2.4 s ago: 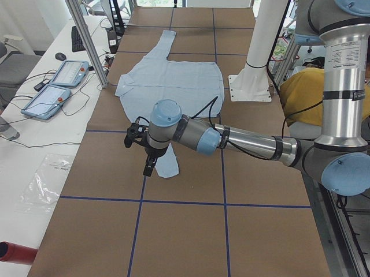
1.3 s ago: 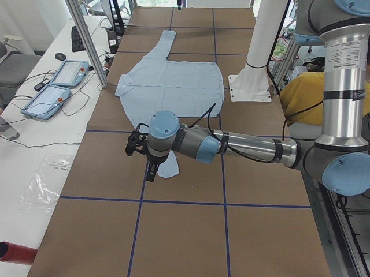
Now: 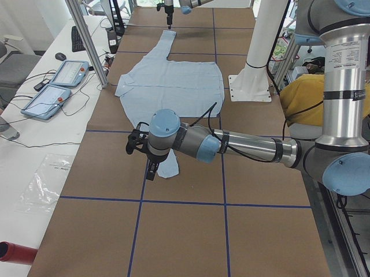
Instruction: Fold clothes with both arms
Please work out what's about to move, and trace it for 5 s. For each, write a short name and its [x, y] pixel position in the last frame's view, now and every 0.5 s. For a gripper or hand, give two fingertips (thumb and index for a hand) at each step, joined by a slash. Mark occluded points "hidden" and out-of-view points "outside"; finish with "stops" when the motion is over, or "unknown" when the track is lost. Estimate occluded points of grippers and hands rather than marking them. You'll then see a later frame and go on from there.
robot's left gripper: [151, 176]/[157, 156] [151, 177]/[157, 158] [151, 177]/[157, 158] [151, 178]/[157, 158] [151, 177]/[157, 158] [151, 176]/[157, 157] [151, 176]/[157, 156] [150, 173]/[157, 154] [151, 170]/[158, 151] [153, 168]/[159, 149] [157, 164]/[164, 145]
robot's right gripper: [170, 29]/[172, 25] [168, 31]/[169, 26] [165, 31]/[168, 26] [164, 32]/[166, 27] [164, 34]/[167, 29] [166, 34]/[167, 31] [166, 33]/[166, 32] [163, 33]/[163, 33] [157, 47]/[157, 47] [146, 67]/[146, 67] [147, 79]/[147, 79]

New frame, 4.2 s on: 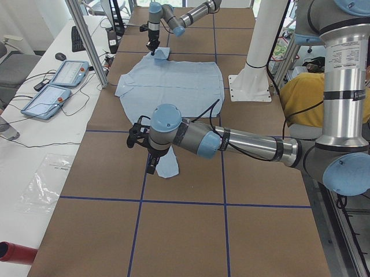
robot's left gripper: [151, 169]/[158, 150] [154, 166]/[162, 147] [158, 164]/[165, 144] [158, 168]/[165, 148] [158, 175]/[164, 156] [157, 180]/[162, 162] [157, 177]/[161, 159] [161, 176]/[165, 160] [164, 178]/[166, 164] [164, 181]/[167, 169] [165, 180]/[166, 171]
robot's right gripper: [153, 56]/[153, 56] [145, 73]/[145, 73] [148, 83]/[148, 83] [149, 87]/[152, 86] [149, 77]/[159, 76] [152, 61]/[161, 60] [153, 58]/[161, 55] stops

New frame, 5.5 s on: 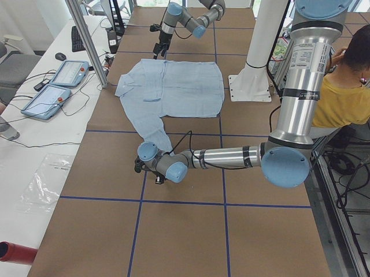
light blue shirt: [168, 96] [168, 96] [168, 96] [168, 95] [168, 94] [168, 93] [169, 91] stops
operator's hand: [343, 55]/[346, 49] [342, 52]/[345, 46] [341, 50]/[343, 44] outside outside outside outside [317, 68]/[320, 63] stops
robot's left gripper: [165, 179]/[166, 172] [165, 178]/[166, 173] [166, 175]/[166, 175] [165, 171]/[165, 171] [164, 146]/[164, 146] [162, 98]/[162, 98] [162, 68]/[161, 68] [156, 57]/[156, 57] [159, 51]/[158, 47] [163, 55]/[161, 42] [167, 69]/[167, 55]
robot's right gripper: [155, 60]/[162, 57] [156, 60]/[163, 57] [156, 60]/[163, 57] [156, 60]/[163, 57] [157, 57]/[164, 55] [160, 51]/[166, 48] [158, 44]/[163, 40] [161, 42]/[166, 38] [162, 42]/[167, 38] [163, 43]/[168, 39] [180, 54]/[186, 51]

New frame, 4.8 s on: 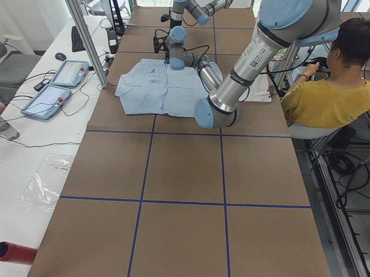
operator's hand: [316, 68]/[319, 63] [316, 68]/[318, 63] [315, 67]/[317, 62] [313, 65]/[315, 59] [312, 64]/[314, 59] [312, 64]/[313, 60] [310, 64]/[311, 60] [308, 64]/[309, 59] [307, 63]/[308, 58] stops
robot's left gripper: [166, 61]/[165, 47] [167, 80]/[169, 67] [167, 88]/[169, 76] [167, 90]/[169, 77] [167, 90]/[169, 78] [166, 90]/[169, 77] [166, 90]/[169, 78] [166, 90]/[169, 78] [168, 95]/[169, 82] [187, 108]/[187, 95] [206, 112]/[203, 101]
robot's right gripper: [171, 48]/[176, 44] [191, 58]/[197, 55] [203, 63]/[208, 60] [206, 64]/[211, 60] [208, 64]/[212, 61] [209, 65]/[213, 61] [211, 64]/[212, 63] stops

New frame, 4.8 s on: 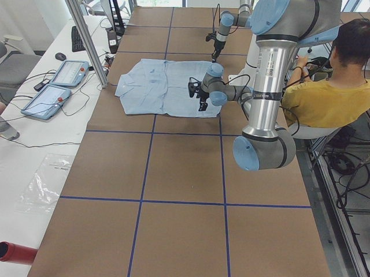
light blue shirt: [169, 88] [169, 88] [169, 88] [169, 88] [169, 88] [168, 87] [164, 86] [158, 86] [152, 86] stops
robot's left gripper: [199, 110]/[197, 99] [212, 114]/[209, 104] [216, 115]/[213, 108] [216, 114]/[215, 111] [215, 111]/[215, 111] [216, 99]/[216, 99] [202, 83]/[202, 83] [172, 80]/[172, 80] [159, 80]/[159, 80] [149, 87]/[149, 87] [138, 93]/[138, 93]
robot's right gripper: [214, 63]/[214, 63] [214, 64]/[214, 63] [214, 64]/[214, 64] [214, 64]/[214, 64] [214, 65]/[214, 65] [209, 60]/[209, 60] [198, 47]/[198, 47] [185, 44]/[185, 44] [171, 43]/[171, 43] [160, 46]/[160, 46] [154, 51]/[154, 51]

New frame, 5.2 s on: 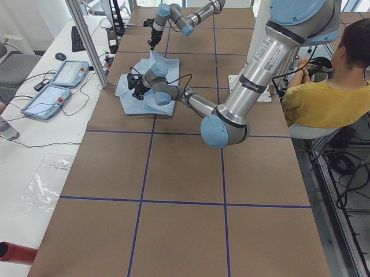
robot's left gripper: [134, 96]/[134, 96] [128, 101]/[128, 101] [127, 105]/[127, 105] [126, 107]/[126, 107] [127, 109]/[127, 109] [127, 111]/[127, 109] [128, 116]/[129, 107] [129, 115]/[131, 105] stops
robot's right gripper: [152, 50]/[152, 50] [149, 53]/[149, 53] [148, 55]/[148, 55] [147, 56]/[147, 56] [146, 57]/[146, 57] [144, 57]/[147, 56] [149, 54]/[155, 51] [162, 59]/[169, 57] [169, 59]/[176, 57] [172, 60]/[179, 57] [172, 62]/[178, 59]

